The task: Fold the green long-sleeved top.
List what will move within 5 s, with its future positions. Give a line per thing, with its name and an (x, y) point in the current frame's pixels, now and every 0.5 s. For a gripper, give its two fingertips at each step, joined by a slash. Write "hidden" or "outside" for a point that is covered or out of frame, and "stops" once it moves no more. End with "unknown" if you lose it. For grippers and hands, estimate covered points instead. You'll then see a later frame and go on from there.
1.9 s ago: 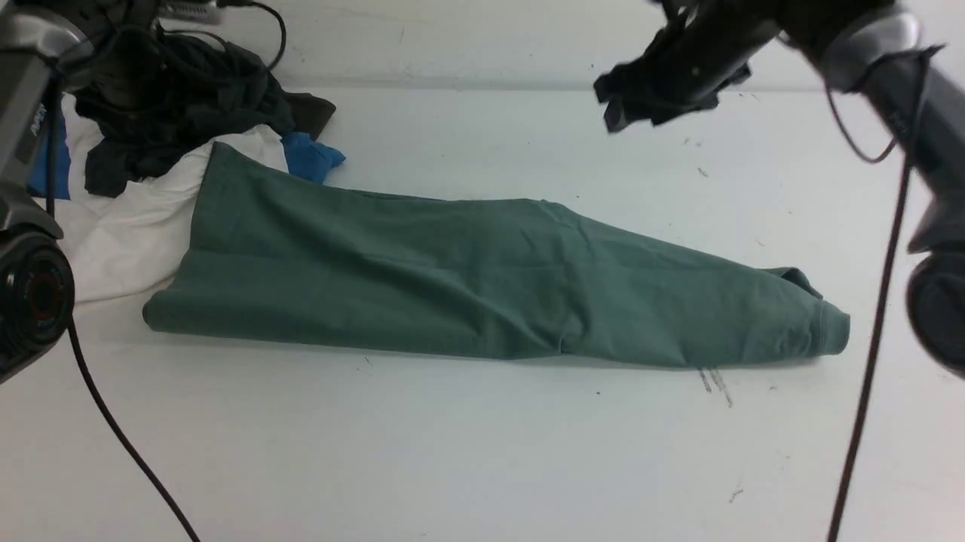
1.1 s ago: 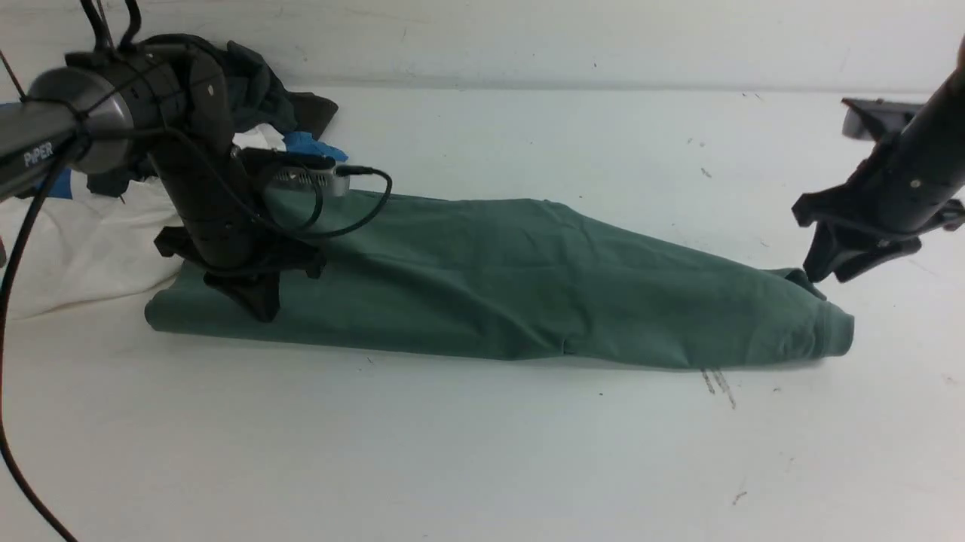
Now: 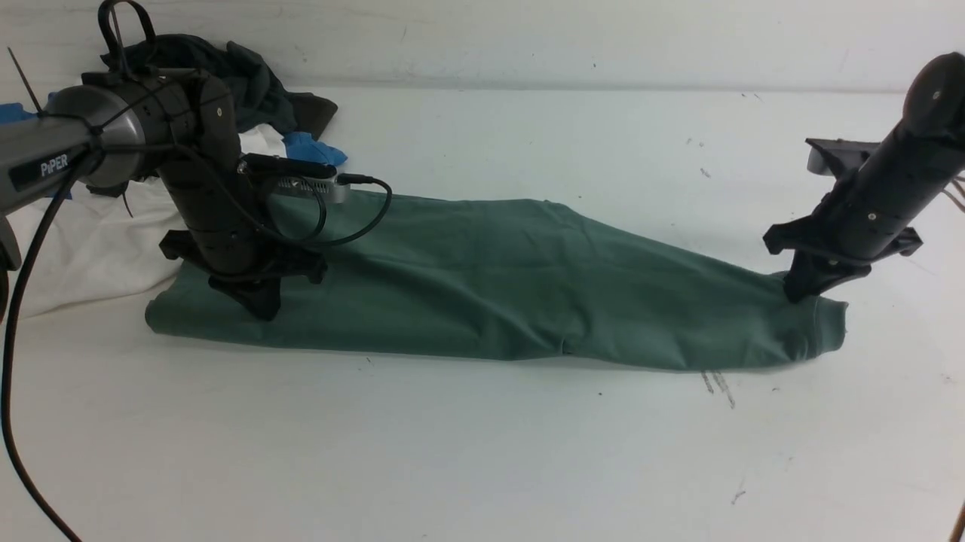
green long-sleeved top: (461, 275) (479, 273) (482, 274) (482, 274) (508, 276) (616, 281) (605, 265) (557, 278) (537, 280) (511, 267) (497, 272)
robot's left gripper: (268, 311)/(268, 311) (267, 312)/(267, 312) (265, 312)/(265, 312) (230, 268)/(230, 268) (235, 281)/(235, 281) (203, 249)/(203, 249) (197, 250)/(197, 250) (213, 250)/(213, 250) (214, 250)/(214, 250) (216, 245)/(216, 245) (218, 272)/(218, 272)
robot's right gripper: (793, 295)/(795, 295) (821, 264)/(823, 263) (806, 246)/(841, 243) (825, 291)/(883, 295) (810, 319)/(822, 320) outside (737, 86)/(742, 86) (479, 199)/(484, 200) (448, 221)/(454, 222) (459, 116)/(465, 117) (388, 181)/(402, 183)

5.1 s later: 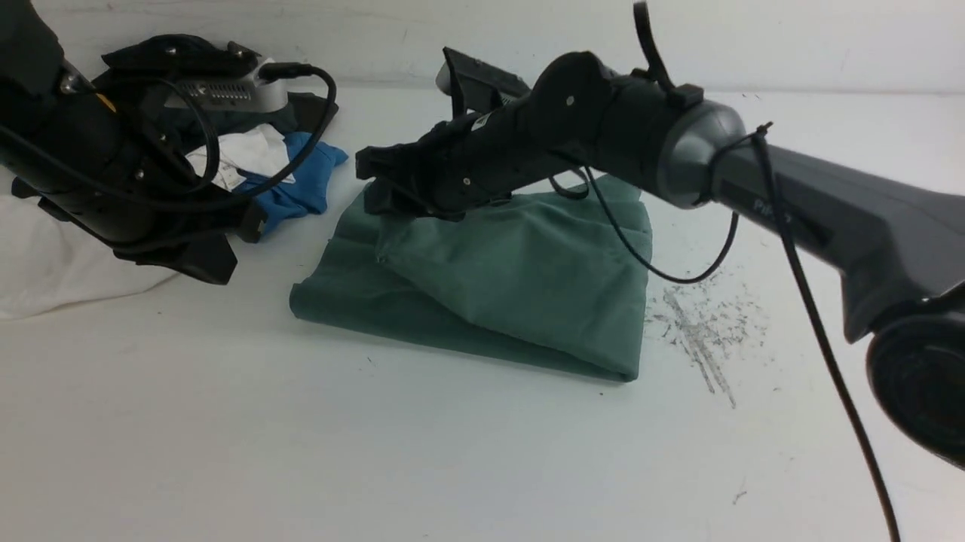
green long-sleeved top: (495, 274) (490, 275) (490, 275) (490, 275) (490, 275) (484, 280) (529, 331) (562, 358) (544, 349) stops
robot's left gripper: (219, 271)/(219, 271) (229, 243)/(229, 243) (305, 195)/(306, 195) (329, 243)/(370, 250) (356, 257)/(361, 258) (344, 239)/(349, 240) (350, 277)/(355, 277) (398, 282)/(403, 283) (344, 263)/(379, 276) (444, 284)/(446, 285) (465, 346)/(465, 346)
robot's right gripper: (372, 190)/(392, 194) (462, 205)/(506, 203) (695, 223)/(695, 223) (681, 226)/(687, 225) (614, 289)/(669, 292) (600, 321)/(617, 323) (679, 386)/(685, 386) (719, 423)/(726, 423) (759, 361)/(803, 351) (665, 233)/(673, 233) (708, 302)/(708, 302)

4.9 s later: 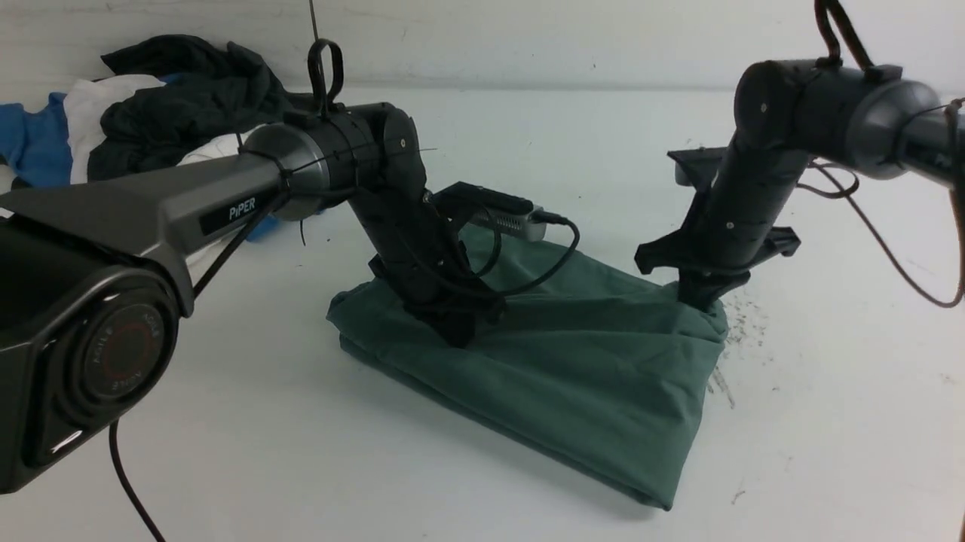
green long-sleeved top: (544, 351) (544, 351) (544, 351) (545, 349) (548, 333) (550, 313) (549, 317) (548, 320) (549, 321) (547, 319) (590, 306)
robot's left gripper: (465, 345)/(465, 345) (460, 324)/(460, 324) (406, 270)/(406, 270) (409, 321)/(409, 321) (413, 320)/(413, 320) (416, 314)/(416, 314) (354, 241)/(354, 241) (423, 295)/(423, 295) (422, 320)/(422, 320) (425, 267)/(425, 267) (362, 195)/(362, 195)
robot's right gripper: (685, 306)/(685, 306) (703, 287)/(703, 287) (609, 230)/(626, 228) (566, 261)/(583, 257) (566, 212)/(567, 212) (566, 192)/(590, 186) (681, 193)/(683, 192) (661, 275)/(661, 275) (685, 296)/(685, 296) (662, 240)/(662, 240) (750, 247)/(750, 247)

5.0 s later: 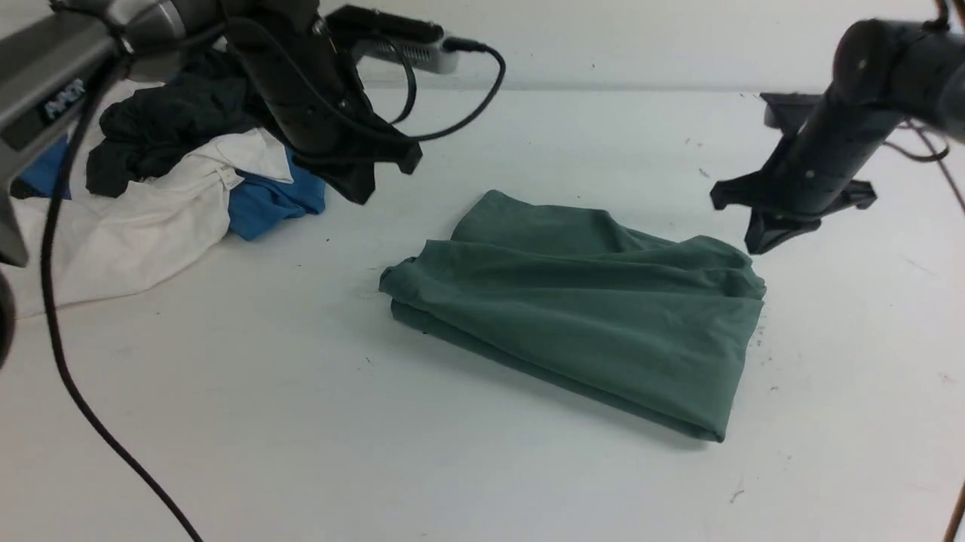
green long-sleeved top: (590, 306) (590, 306) (590, 306) (567, 337) (561, 350) (561, 355) (561, 355) (561, 355) (537, 384) (520, 394) (520, 394)
robot's left gripper: (362, 195)/(362, 195) (273, 51)/(273, 51) (49, 343)/(49, 343) outside outside outside outside outside outside outside outside
robot's right gripper: (750, 247)/(750, 247) (610, 250)/(610, 250) (558, 337)/(558, 337) (525, 389)/(525, 389) (545, 333)/(545, 333) (535, 367)/(535, 367) (481, 475)/(481, 475) (446, 327)/(446, 327) (425, 425)/(425, 425) (520, 302)/(520, 302) (895, 260)/(895, 260)

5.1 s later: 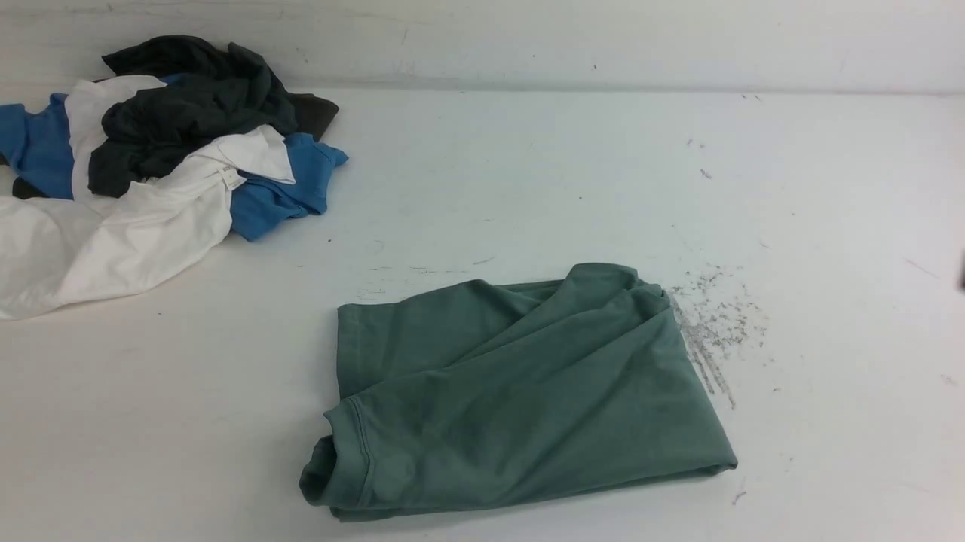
robot's left gripper: outside (45, 315)/(45, 315) (96, 339)/(96, 339) (79, 347)/(79, 347) outside outside stops

